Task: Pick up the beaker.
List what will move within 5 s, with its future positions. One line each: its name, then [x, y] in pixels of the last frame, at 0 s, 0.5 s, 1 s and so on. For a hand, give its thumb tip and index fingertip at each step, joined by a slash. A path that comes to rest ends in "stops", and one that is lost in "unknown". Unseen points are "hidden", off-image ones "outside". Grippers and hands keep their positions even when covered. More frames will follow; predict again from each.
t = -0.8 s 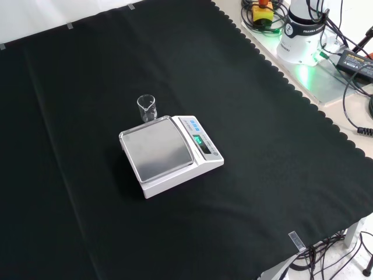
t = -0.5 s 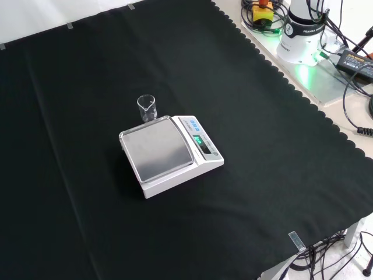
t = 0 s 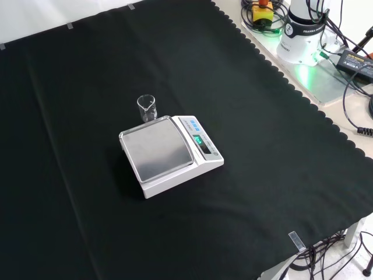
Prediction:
white five-fingered robot hand: outside outside [187, 6]/[134, 0] [175, 37]/[124, 31] [165, 59]/[115, 53] [162, 75]/[113, 72] [159, 96]/[112, 93] [160, 103]/[115, 99] [162, 105]/[119, 101] [163, 107]/[121, 103] [164, 108]/[127, 106]

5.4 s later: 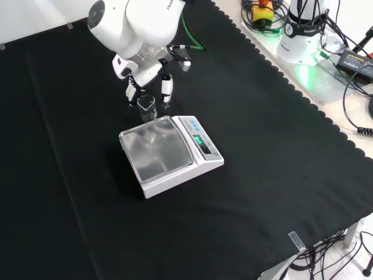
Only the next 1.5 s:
clear glass beaker: [147, 108] [151, 108] [151, 103] [150, 96]
white five-fingered robot hand: [165, 108]/[133, 107] [164, 108]/[138, 106] [164, 104]/[138, 101] [164, 97]/[136, 95]

